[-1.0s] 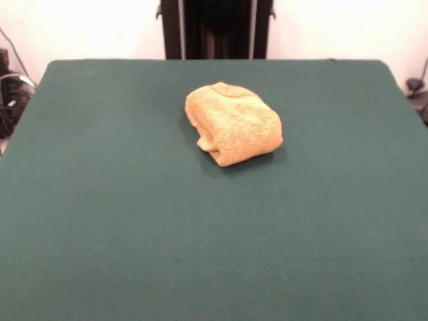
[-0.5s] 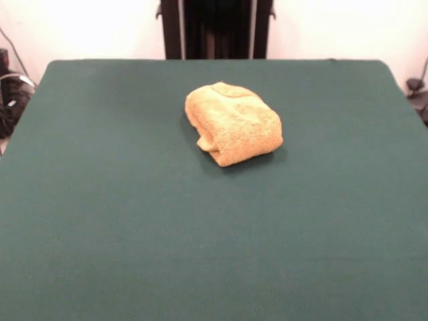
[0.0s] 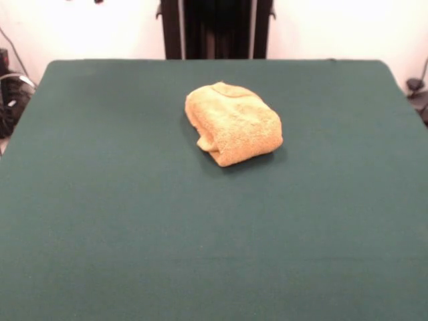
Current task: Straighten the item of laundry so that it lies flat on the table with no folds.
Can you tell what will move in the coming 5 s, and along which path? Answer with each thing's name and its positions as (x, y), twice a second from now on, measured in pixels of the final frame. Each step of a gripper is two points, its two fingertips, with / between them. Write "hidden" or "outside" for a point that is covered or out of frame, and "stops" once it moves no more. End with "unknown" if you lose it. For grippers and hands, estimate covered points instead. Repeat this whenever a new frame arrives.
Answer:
gripper: (104, 19)/(82, 16) (127, 57)/(105, 57) (151, 86)/(131, 87) (206, 78)/(184, 80) (218, 64)/(194, 64) (216, 87)/(196, 85) (244, 90)/(227, 85) (249, 80)/(232, 75) (238, 80)/(221, 74) (222, 88)/(206, 82) (220, 89)/(204, 83)

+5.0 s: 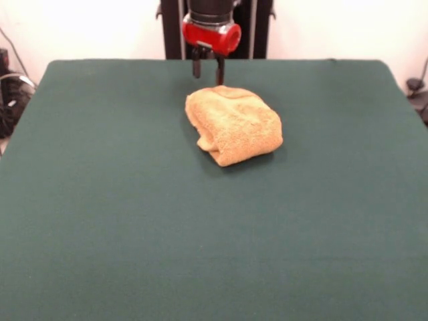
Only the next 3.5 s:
gripper: (220, 89)/(204, 83) (222, 89)/(207, 84) (234, 103)/(220, 97) (235, 101)/(220, 97) (223, 98)/(223, 98) (223, 97)/(223, 97) (224, 84)/(224, 84) (234, 53)/(234, 53)

